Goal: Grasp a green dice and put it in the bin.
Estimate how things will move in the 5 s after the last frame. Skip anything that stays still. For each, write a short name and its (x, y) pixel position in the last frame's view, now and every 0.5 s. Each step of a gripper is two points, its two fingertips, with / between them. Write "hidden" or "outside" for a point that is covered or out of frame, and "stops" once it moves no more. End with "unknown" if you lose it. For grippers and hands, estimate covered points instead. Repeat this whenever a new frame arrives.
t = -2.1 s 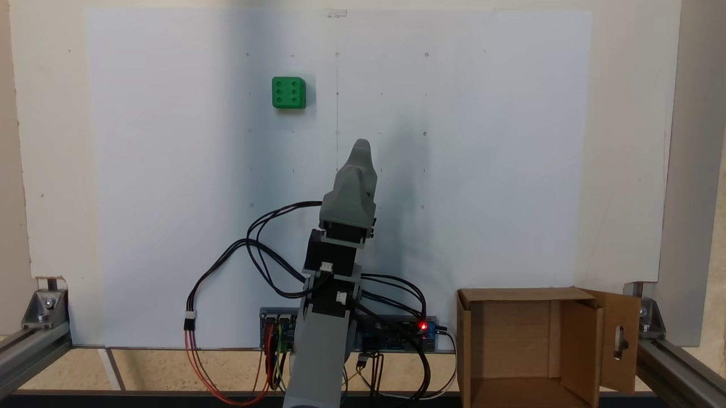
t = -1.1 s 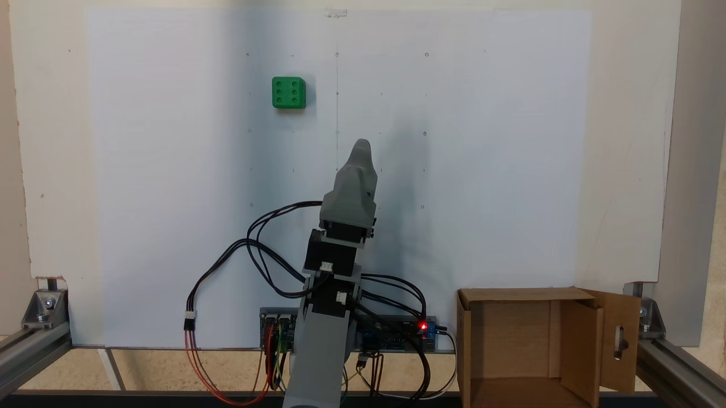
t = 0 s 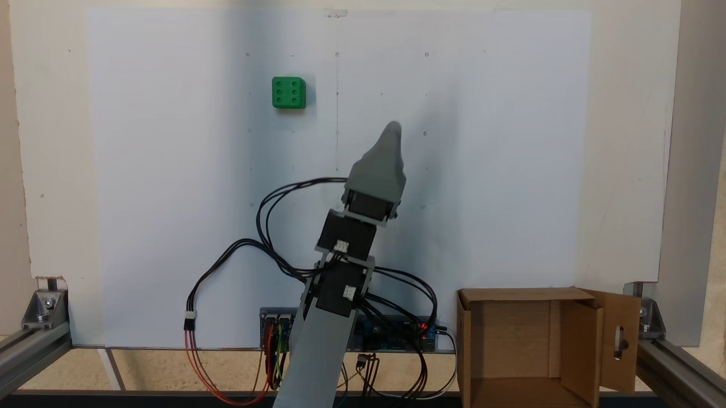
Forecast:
gripper: (382, 164)/(391, 142) (362, 98)/(364, 113) (348, 96)/(339, 140) (320, 61)/(309, 112) (279, 26)/(275, 80) (273, 20)/(270, 72) (268, 23)/(267, 74) (274, 28)/(273, 75) (278, 31)/(276, 77) (285, 31)/(282, 72) (285, 30)/(283, 70)

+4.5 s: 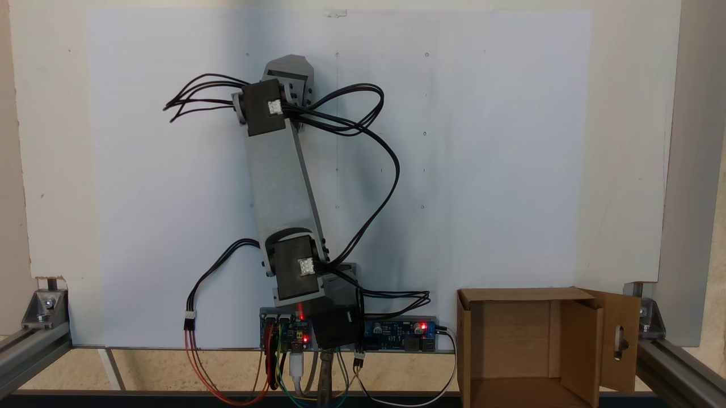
green dice: hidden hidden hidden hidden hidden (537, 345) (547, 347) (531, 348) (514, 348) stops
gripper: (285, 31)/(282, 72) (285, 30)/(283, 70) (287, 48)/(285, 70) (316, 62)/(309, 86) (518, 166)/(495, 177) (584, 337)/(558, 339) (599, 369)/(574, 368) (644, 341)/(597, 343) (524, 106)/(487, 140) (355, 75)/(353, 115) (333, 99)/(340, 104)

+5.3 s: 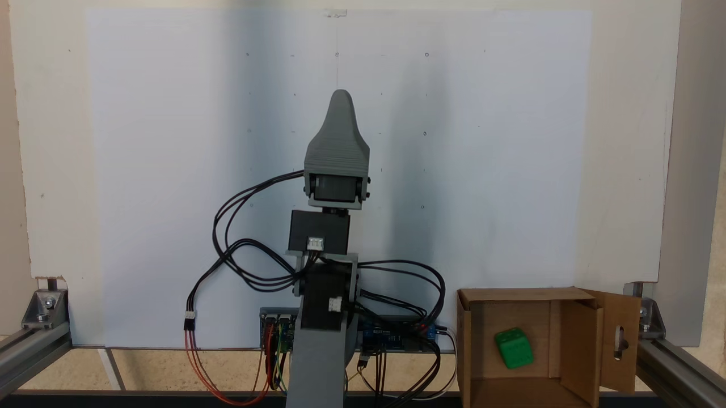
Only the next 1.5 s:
gripper: (330, 115)/(338, 105) (330, 153)/(338, 125) (326, 210)/(335, 169) (328, 213)/(336, 177)

